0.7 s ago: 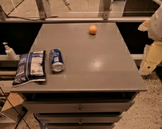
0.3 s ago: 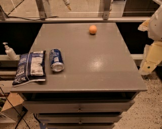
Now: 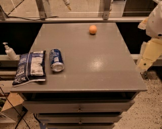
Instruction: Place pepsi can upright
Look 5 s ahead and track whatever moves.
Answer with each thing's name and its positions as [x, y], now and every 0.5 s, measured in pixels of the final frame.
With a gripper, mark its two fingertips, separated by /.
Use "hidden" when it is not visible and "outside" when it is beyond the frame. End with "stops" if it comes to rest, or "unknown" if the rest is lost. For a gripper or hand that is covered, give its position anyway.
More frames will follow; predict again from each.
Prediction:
robot gripper with yellow fingers: [140, 71]/[138, 66] [119, 65]/[118, 59] [109, 62]/[109, 57] [101, 62]/[100, 56] [84, 61]/[84, 55] [78, 60]/[78, 54] [73, 59]/[73, 53] [66, 57]/[67, 52] [56, 58]/[58, 52] [48, 60]/[50, 53] [44, 62]/[47, 55]

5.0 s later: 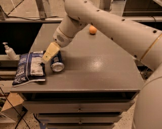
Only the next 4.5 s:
blue Pepsi can: [57, 60] [57, 59] [58, 58] [58, 55] [57, 53] [54, 46] [53, 43] [52, 42] [53, 45] [54, 47]
robot gripper with yellow fingers: [44, 62]/[47, 55] [46, 61]/[50, 55] [47, 57]/[50, 52] [46, 52]/[50, 47] [46, 47]/[50, 42] [49, 38]/[48, 34] [48, 35]/[47, 30] [48, 35]/[47, 30] [48, 38]/[47, 33] [47, 41]/[47, 36]

